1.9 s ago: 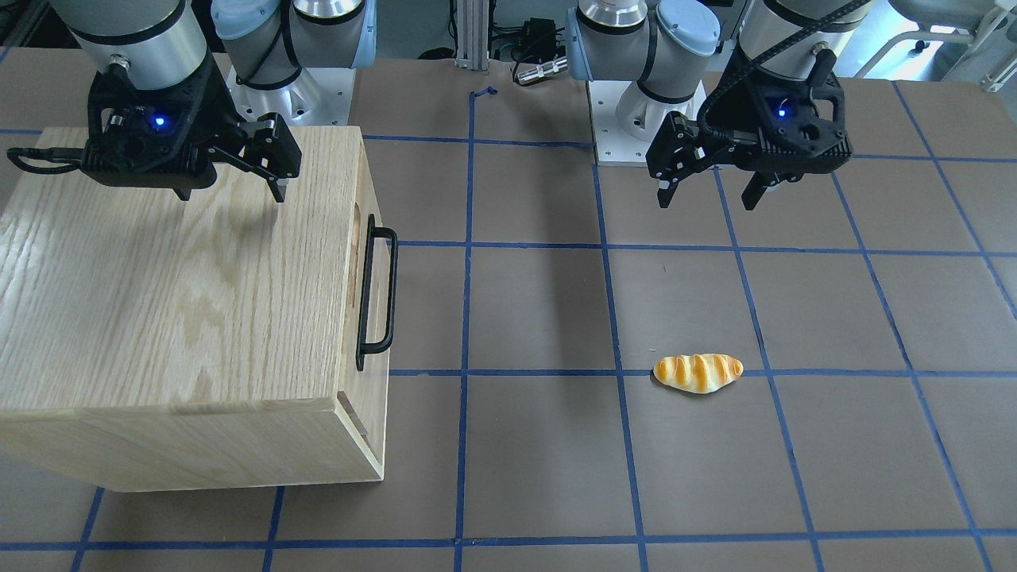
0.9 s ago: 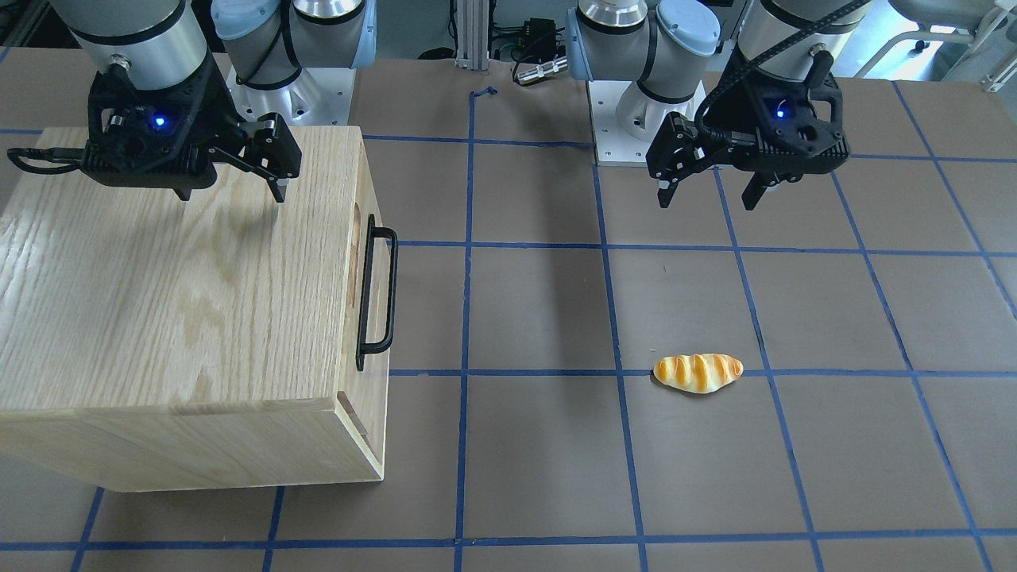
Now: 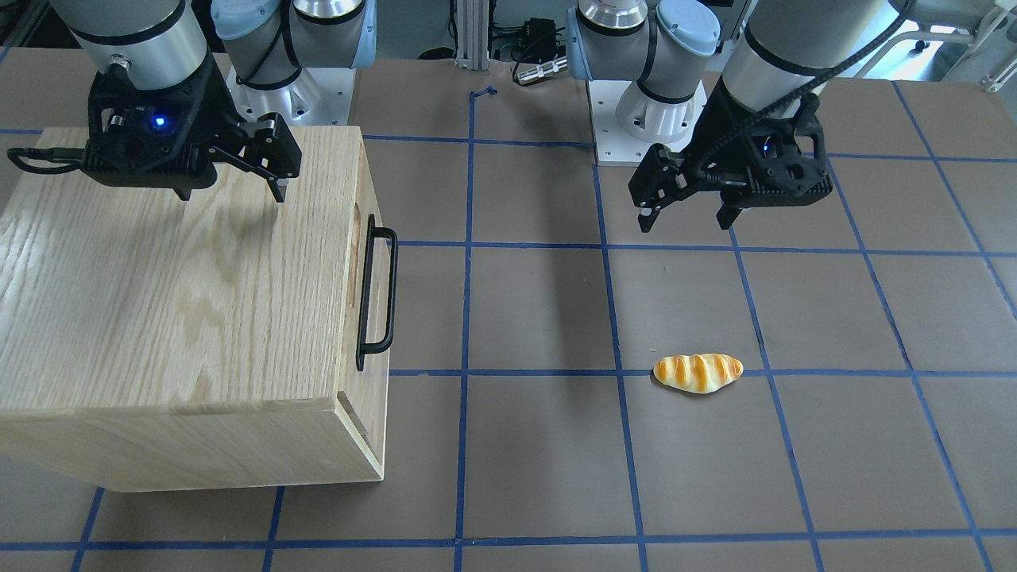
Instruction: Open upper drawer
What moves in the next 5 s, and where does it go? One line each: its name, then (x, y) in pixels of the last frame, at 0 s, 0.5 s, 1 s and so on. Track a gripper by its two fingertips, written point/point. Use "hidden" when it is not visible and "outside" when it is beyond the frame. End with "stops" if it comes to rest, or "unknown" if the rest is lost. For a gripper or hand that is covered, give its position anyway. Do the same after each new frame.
robot's left gripper: (697, 229)/(626, 236) (608, 264)/(540, 273) (535, 275)/(467, 287) (481, 270)/(414, 282) (467, 265)/(400, 275) (465, 266)/(397, 276) (459, 263)/(392, 272) (460, 265)/(393, 272) (459, 266)/(393, 274) (459, 273)/(392, 279) (456, 279)/(388, 284)

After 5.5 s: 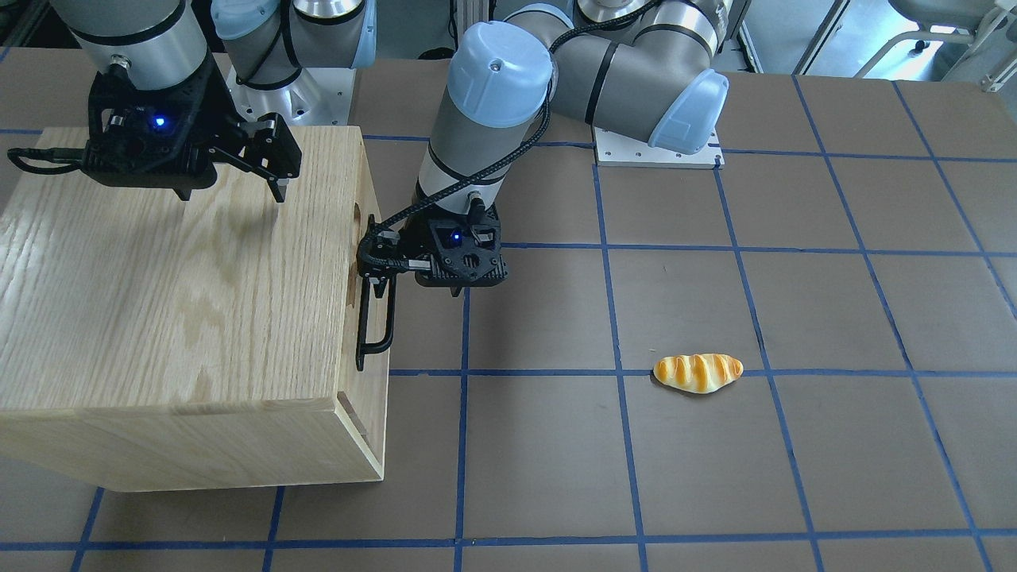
wooden upper drawer with black handle: (246, 286) (246, 286) (249, 286) (257, 286) (271, 286) (286, 286) (302, 286) (320, 286) (336, 286) (352, 286) (368, 286)
robot's left gripper: (456, 281)/(388, 287) (457, 283)/(390, 288) (460, 284)/(392, 287) (470, 289)/(402, 291) (483, 291)/(415, 291) (496, 299)/(428, 299) (514, 313)/(446, 314) (531, 315)/(462, 317) (549, 321)/(480, 322) (557, 320)/(489, 321) (578, 320)/(510, 320)

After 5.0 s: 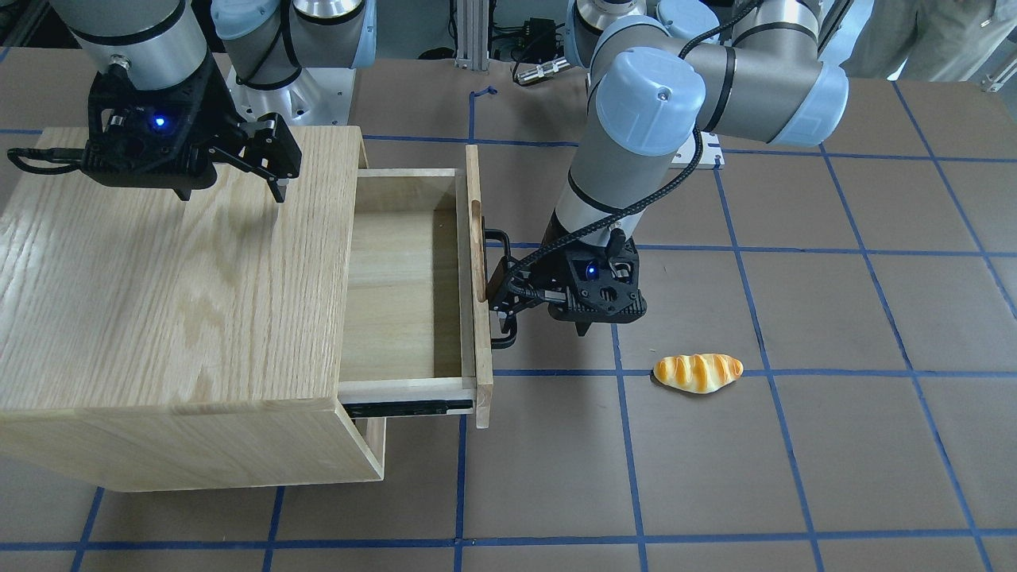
wooden upper drawer with black handle: (369, 286) (381, 286) (393, 286) (405, 286) stops
robot's left gripper: (578, 320)/(510, 320) (589, 319)/(521, 320) (596, 318)/(527, 318) (616, 300)/(547, 299) (653, 277)/(582, 276) (722, 246)/(647, 243) (780, 229)/(701, 229) (779, 212)/(700, 212) (746, 207)/(668, 207) (730, 198)/(653, 198) (729, 196)/(651, 196)

